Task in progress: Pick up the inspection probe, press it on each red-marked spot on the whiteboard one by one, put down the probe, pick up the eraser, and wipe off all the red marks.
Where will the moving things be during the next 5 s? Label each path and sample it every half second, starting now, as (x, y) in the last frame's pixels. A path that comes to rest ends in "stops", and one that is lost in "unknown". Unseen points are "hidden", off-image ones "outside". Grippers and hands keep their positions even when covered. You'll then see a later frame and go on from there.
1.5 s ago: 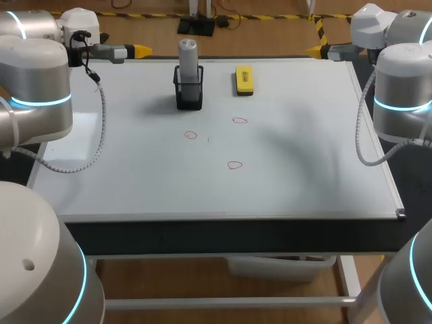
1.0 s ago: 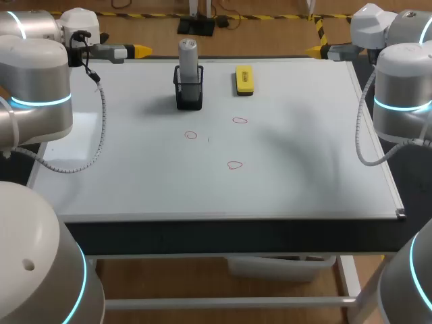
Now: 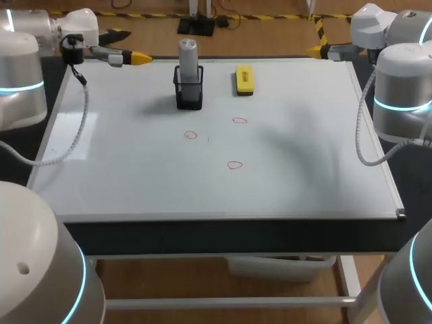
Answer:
grey cylindrical inspection probe: (189, 72) (189, 72) (189, 72) (189, 72) (189, 72) (189, 72) (189, 72) (189, 71) (191, 70) (190, 65) (188, 59)
robot's left gripper: (140, 44) (149, 47) (163, 47) (173, 53) (183, 57) (194, 55) (202, 56) (204, 56) (202, 57) (201, 54) (197, 45)

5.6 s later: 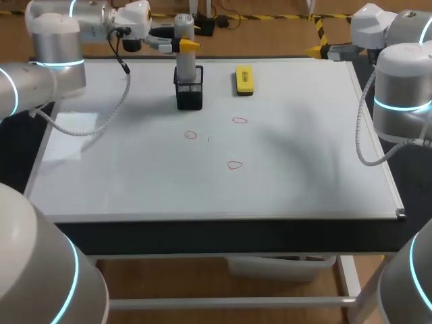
grey cylindrical inspection probe: (186, 51) (182, 44) (167, 43) (143, 53) (121, 64) (117, 66) stops
robot's left gripper: (195, 36) (193, 27) (176, 27) (151, 38) (128, 49) (121, 51) stops
robot's right gripper: (327, 36) (327, 36) (327, 36) (327, 36) (327, 36) (327, 36) (329, 36) (323, 29) (307, 26) (298, 30) (297, 29)

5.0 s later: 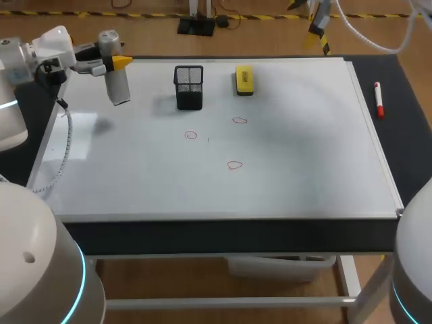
robot's right gripper: (297, 29) (297, 29) (281, 42) (265, 55) (255, 63) (253, 67) (252, 68) (250, 78) (252, 78) (247, 80) (246, 81)

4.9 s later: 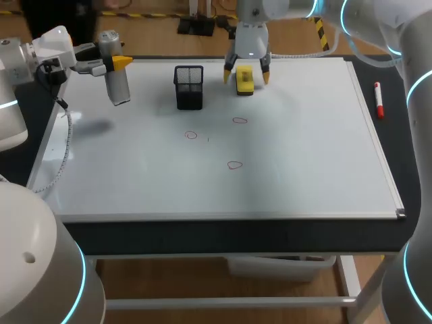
grey cylindrical inspection probe: (115, 67) (115, 67) (115, 67) (115, 67) (115, 67) (115, 67) (115, 67) (115, 67) (119, 71) (135, 81) (159, 91)
yellow whiteboard eraser: (244, 80) (246, 80) (266, 81) (284, 82) (295, 89) (307, 96) (313, 100) stops
robot's left gripper: (122, 51) (122, 51) (122, 51) (122, 51) (122, 51) (122, 51) (122, 51) (122, 51) (123, 51) (142, 65) (170, 76)
robot's right gripper: (247, 81) (248, 81) (265, 77) (291, 85) (306, 95) (310, 98) (315, 101) stops

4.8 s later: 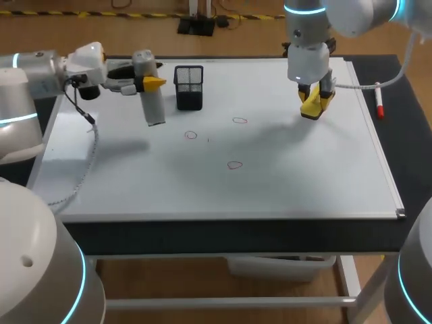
grey cylindrical inspection probe: (149, 88) (173, 97) (184, 102) (186, 105) (187, 106) (187, 107) (182, 101) (172, 95) (142, 94) (113, 92) (107, 90)
robot's left gripper: (158, 72) (182, 82) (193, 89) (196, 92) (196, 94) (197, 94) (196, 92) (181, 82) (142, 78) (120, 78) (113, 75)

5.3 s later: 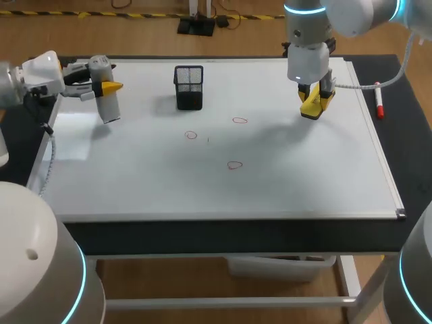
yellow whiteboard eraser: (316, 102) (290, 109) (254, 115) (216, 123) (192, 128) (178, 131) (180, 133) (186, 133) (196, 129) (206, 125) (211, 123)
robot's right gripper: (316, 104) (290, 112) (257, 117) (215, 126) (187, 130) (180, 132) (182, 134) (189, 134) (201, 134) (204, 130) (225, 119)

